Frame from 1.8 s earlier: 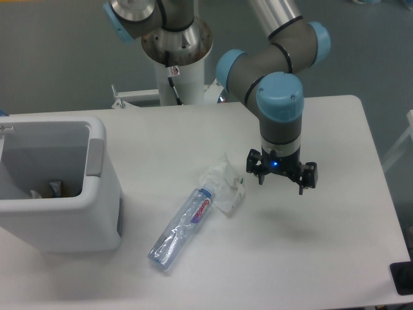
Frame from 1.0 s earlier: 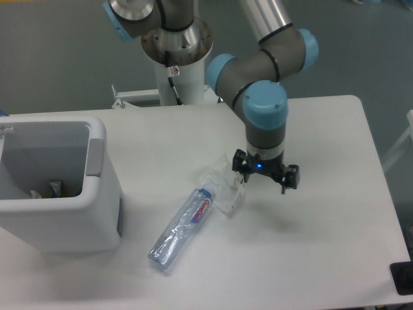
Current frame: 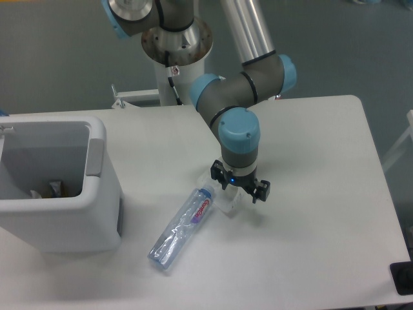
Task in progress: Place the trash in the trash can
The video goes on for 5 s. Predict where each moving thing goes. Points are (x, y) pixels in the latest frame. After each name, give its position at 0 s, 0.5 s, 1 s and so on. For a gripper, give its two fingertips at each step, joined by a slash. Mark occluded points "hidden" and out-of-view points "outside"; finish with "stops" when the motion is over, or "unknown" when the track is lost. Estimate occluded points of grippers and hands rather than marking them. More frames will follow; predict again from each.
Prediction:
crumpled white wrapper: (223, 185) (225, 189) (230, 193) (208, 201) (159, 193) (81, 166) (41, 160) (71, 190) stops
black two-finger gripper: (224, 190)/(254, 203) (237, 199)/(243, 201) (243, 201)/(247, 203) (231, 208)/(235, 210) (189, 201)/(193, 203) (112, 177)/(116, 180) (56, 162)/(70, 169) (65, 155)/(116, 181) (153, 208)/(204, 226) (182, 244)/(227, 258) (163, 251)/(203, 265)

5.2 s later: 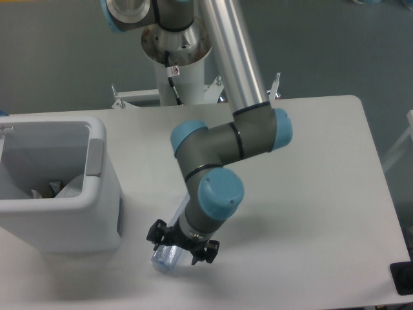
clear plastic bottle: (181, 229) (181, 229) (181, 229) (182, 231) (183, 234) (180, 232) (129, 204) (56, 167) (28, 172) (68, 191) (68, 191)
black two-finger gripper: (155, 251)/(193, 265) (151, 252)/(187, 264) (154, 255)/(182, 265) (157, 259)/(179, 266) (162, 262)/(184, 269) (163, 251)/(190, 260) (107, 211)/(135, 228) (27, 167)/(54, 194) (0, 173)/(13, 201) (0, 161)/(30, 211) (77, 184)/(130, 223)

